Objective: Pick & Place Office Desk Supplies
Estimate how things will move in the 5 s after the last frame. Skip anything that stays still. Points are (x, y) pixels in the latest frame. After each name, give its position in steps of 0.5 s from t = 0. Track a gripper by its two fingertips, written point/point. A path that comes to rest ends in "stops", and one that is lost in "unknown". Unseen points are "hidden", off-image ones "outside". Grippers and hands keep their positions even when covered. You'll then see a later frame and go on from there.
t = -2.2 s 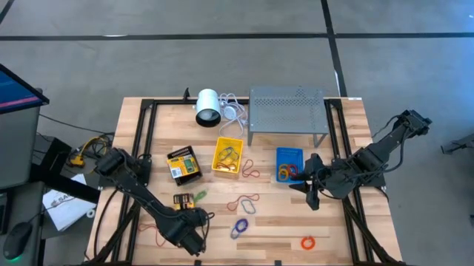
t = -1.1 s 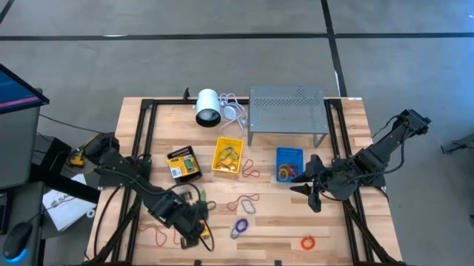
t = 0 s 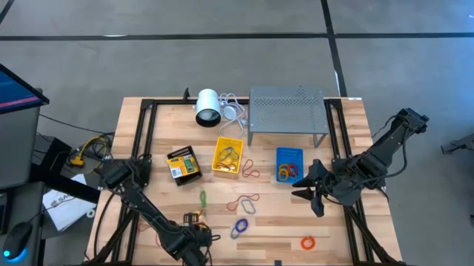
yellow stationery box: (197, 222) (196, 221) (191, 215) (191, 211) (196, 207) (201, 207) (199, 206) hidden hidden (178, 157) (179, 155)
green hair tie: (203, 198) (203, 198) (203, 198) (203, 198) (210, 197) (214, 195) stops
robot's left gripper: (197, 237)/(197, 244) (197, 234)/(197, 241) (197, 225)/(196, 231) (195, 224)/(195, 226) (192, 222)/(192, 222) (197, 220)/(197, 220) (197, 203)/(197, 203) (192, 182)/(192, 182) (184, 164)/(184, 164) (173, 150)/(173, 150) (174, 149)/(174, 149)

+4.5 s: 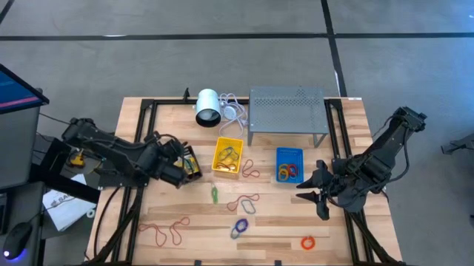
robot's left gripper: (173, 150)/(173, 150) (174, 149)/(174, 149) (177, 144)/(177, 144) (175, 146)/(175, 146) (184, 165)/(184, 166) (211, 179)/(210, 186) (223, 160)/(222, 166) (211, 166)/(209, 172) (208, 182)/(203, 188) (216, 183)/(208, 190) (217, 190)/(209, 196)
robot's right gripper: (297, 195)/(297, 188) (296, 194)/(297, 187) (296, 194)/(297, 187) (296, 194)/(297, 187) (296, 192)/(296, 185) (295, 191)/(296, 184) (309, 149)/(312, 145) (322, 150)/(321, 145) (315, 155)/(314, 150) (306, 164)/(306, 159) (302, 168)/(302, 162)

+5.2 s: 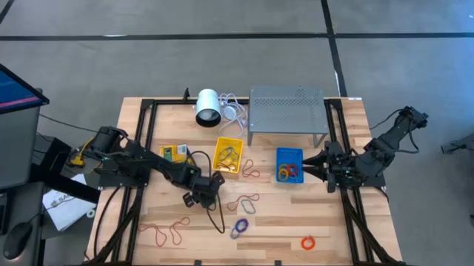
green hair tie: hidden hidden hidden hidden (215, 139) (218, 141) (220, 143) (222, 142) (226, 143) stops
robot's left gripper: (217, 191)/(209, 197) (218, 193)/(215, 195) (215, 198)/(215, 198) (222, 176)/(222, 176) (213, 146)/(213, 146) (218, 145)/(218, 146) (218, 147)/(218, 148) (220, 145)/(220, 146) (225, 147)/(225, 148) stops
robot's right gripper: (302, 168)/(302, 163) (301, 168)/(302, 163) (301, 168)/(302, 162) (303, 166)/(303, 160) (300, 153)/(300, 147) (272, 145)/(274, 140) (251, 140)/(254, 131) (238, 143)/(241, 133) (228, 145)/(231, 135) (228, 140)/(230, 133) (229, 139)/(229, 138)

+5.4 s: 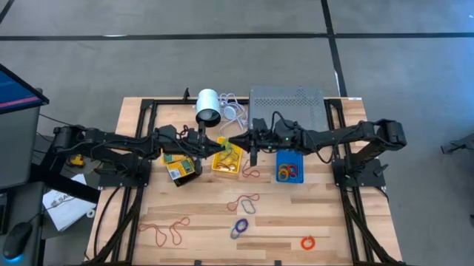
green hair tie: (227, 145) (228, 146) (236, 145) (271, 142) (289, 157) (289, 167) hidden hidden hidden (291, 171) (291, 171)
robot's left gripper: (225, 147)/(225, 148) (225, 146)/(225, 148) (225, 140)/(224, 151) (211, 143)/(210, 153) (211, 145)/(211, 153) stops
robot's right gripper: (229, 140)/(229, 140) (232, 137)/(232, 137) (232, 139)/(232, 139) (275, 132)/(275, 132) (293, 152)/(293, 152) (291, 160)/(291, 160) (292, 162)/(292, 162) (291, 164)/(292, 163) (289, 168)/(299, 159) (302, 195)/(308, 189) (305, 229)/(307, 225)

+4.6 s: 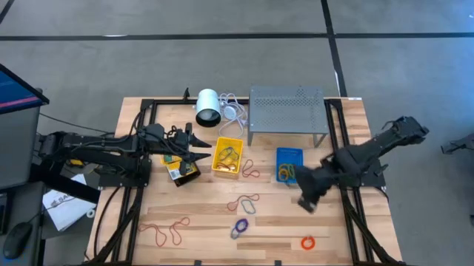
orange hair tie: (308, 242) hidden hidden hidden hidden hidden hidden hidden (304, 236) (301, 203) (298, 170)
robot's right gripper: (304, 201)/(307, 197) (305, 235)/(308, 230) (306, 245)/(311, 238) (310, 237)/(315, 231) (307, 239)/(315, 231) (308, 242)/(315, 236) (311, 239)/(316, 234) (312, 234)/(314, 232) (305, 230)/(307, 228) (300, 201)/(302, 199) (299, 167)/(301, 165)

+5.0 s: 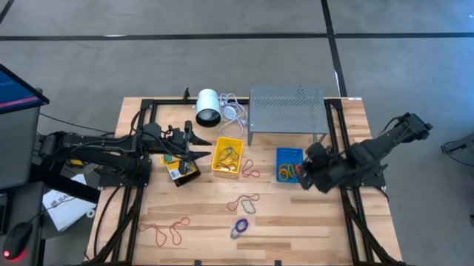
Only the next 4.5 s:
orange hair tie: (298, 170) (296, 169) (293, 167) (290, 167) (287, 171) stops
robot's right gripper: (299, 167)/(301, 165) (294, 162)/(296, 160) (292, 165)/(294, 163) (291, 163)/(292, 162) (291, 169)/(292, 167) (288, 171)/(294, 166) (276, 168)/(280, 161) (259, 169)/(261, 163) (255, 175)/(256, 169) (251, 174)/(252, 168)

